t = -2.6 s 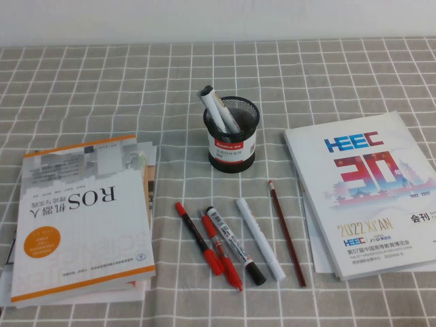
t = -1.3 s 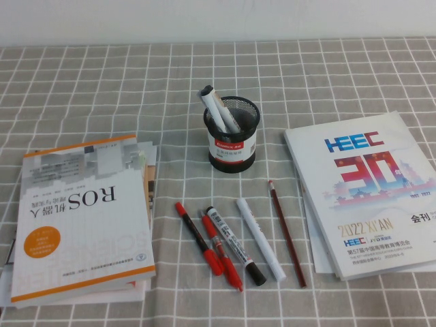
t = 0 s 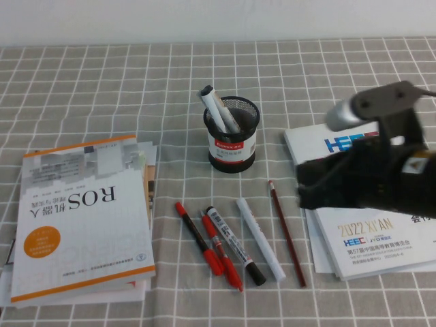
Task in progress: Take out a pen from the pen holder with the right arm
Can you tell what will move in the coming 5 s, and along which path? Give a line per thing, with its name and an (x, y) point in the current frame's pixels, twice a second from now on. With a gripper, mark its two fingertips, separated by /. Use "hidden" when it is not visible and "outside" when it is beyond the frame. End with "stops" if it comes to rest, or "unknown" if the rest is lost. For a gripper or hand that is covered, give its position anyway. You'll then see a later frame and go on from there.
white marker with black cap: (222, 123) (222, 123) (222, 123) (222, 123) (222, 123) (222, 123) (220, 122) (217, 113) (207, 80) (217, 123) (259, 215)
black robot gripper: (300, 199)/(298, 172) (198, 160)/(221, 138) (206, 135)/(238, 119) (202, 122)/(234, 109) (201, 118)/(232, 105) (207, 113)/(224, 106) (209, 111)/(220, 107) (206, 101)/(217, 97) (194, 64)/(205, 59) (200, 98)/(211, 92) (241, 185)/(252, 181)

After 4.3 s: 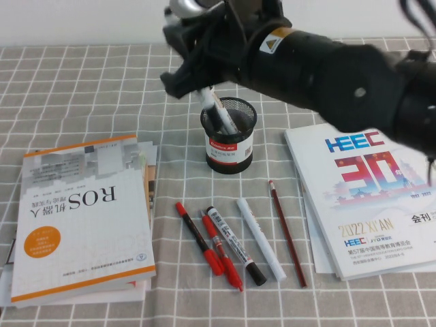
white marker with black cap: (193, 67) (253, 206) (268, 227) (269, 228) (271, 227) stops
black robot gripper: (177, 45)/(188, 39) (234, 176)/(245, 172) (251, 199)/(262, 195) (253, 201)/(264, 197) (252, 202)/(266, 197) (258, 191)/(277, 184) (314, 178)/(328, 167) (412, 262)/(419, 245) outside outside outside

